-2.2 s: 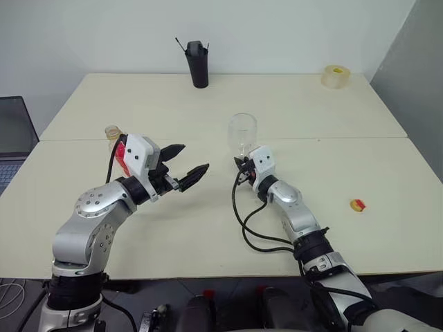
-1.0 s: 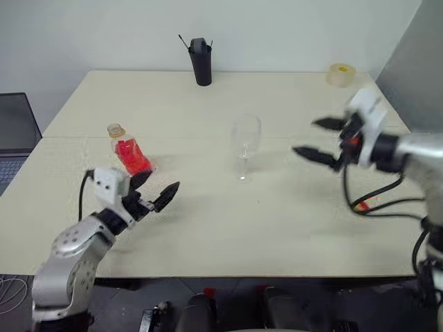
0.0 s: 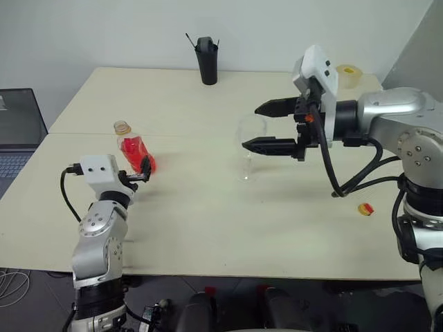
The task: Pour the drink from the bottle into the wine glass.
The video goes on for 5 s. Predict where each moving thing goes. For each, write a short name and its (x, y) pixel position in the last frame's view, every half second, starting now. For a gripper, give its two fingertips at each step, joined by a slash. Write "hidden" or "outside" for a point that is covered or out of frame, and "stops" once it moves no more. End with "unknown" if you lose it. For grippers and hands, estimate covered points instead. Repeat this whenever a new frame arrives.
plastic bottle of red drink: (136, 149) (136, 149) (137, 145) (143, 138) (190, 86) (214, 90) (221, 92) (222, 95) stops
left gripper: (115, 156)/(147, 156) (118, 146)/(147, 144) (124, 137)/(152, 135) (132, 133)/(150, 131) (179, 82)/(199, 88) (206, 84)/(224, 95) (213, 85)/(230, 98) (222, 87)/(230, 104) (232, 90)/(230, 109) (231, 86)/(229, 107) (230, 85)/(227, 106)
right gripper: (242, 144)/(254, 111) (237, 144)/(251, 111) (236, 149)/(250, 116) (251, 153)/(267, 122) (283, 167)/(308, 144) (291, 164)/(325, 142) (279, 170)/(312, 146) (278, 171)/(310, 147) stops

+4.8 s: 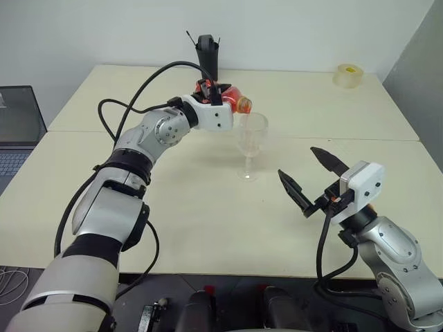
plastic bottle of red drink: (221, 95) (221, 95) (219, 93) (218, 92) (217, 92) (217, 91) (215, 91) (219, 87) (195, 110) (171, 133) (156, 147)
left gripper: (231, 84)/(228, 105) (230, 84)/(227, 105) (229, 82)/(225, 104) (229, 81)/(225, 103) (228, 81)/(224, 102) (229, 79)/(224, 101) (227, 78)/(222, 100) (229, 73)/(226, 95) (196, 100)/(205, 113) (164, 127)/(184, 131) (141, 144)/(173, 143)
right gripper: (278, 169)/(310, 147) (277, 169)/(308, 148) (275, 169)/(307, 147) (274, 170)/(306, 148) (274, 171)/(305, 148) (274, 170)/(305, 148) (272, 171)/(302, 149) (270, 167)/(300, 145) (253, 171)/(279, 147) (237, 175)/(258, 150) (228, 179)/(246, 153)

